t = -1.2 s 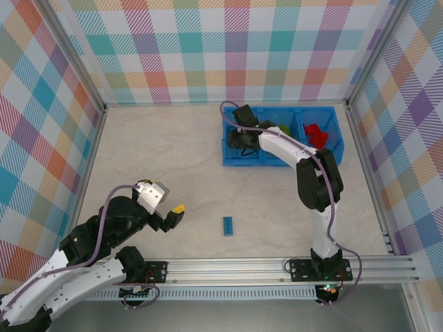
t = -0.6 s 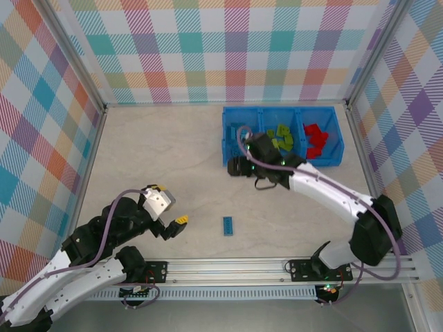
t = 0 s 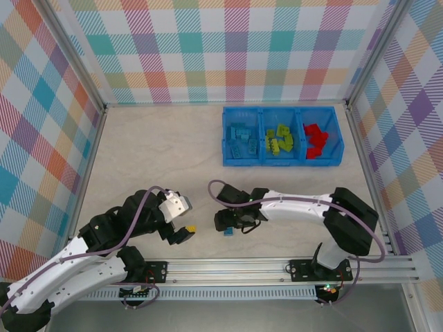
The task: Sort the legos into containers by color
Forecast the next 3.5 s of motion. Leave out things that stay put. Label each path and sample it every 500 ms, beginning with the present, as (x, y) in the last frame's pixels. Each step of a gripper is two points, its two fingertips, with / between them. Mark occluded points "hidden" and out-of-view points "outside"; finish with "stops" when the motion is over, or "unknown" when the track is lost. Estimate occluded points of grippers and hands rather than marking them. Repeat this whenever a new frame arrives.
long blue lego brick: (228, 226) (229, 225) hidden (234, 142) stops
robot's left gripper: (181, 199)/(194, 225) (180, 200)/(193, 225) (180, 200)/(193, 226) (174, 183)/(196, 201) (173, 170)/(199, 179) (141, 169)/(168, 169) (136, 171)/(160, 169) (138, 166)/(161, 163)
robot's right gripper: (221, 224)/(240, 221) (225, 226)/(234, 224) (236, 176)/(242, 177) (233, 134)/(240, 135) (236, 129)/(253, 129) (291, 169)/(317, 170) (298, 165)/(321, 168) (297, 163)/(320, 166)

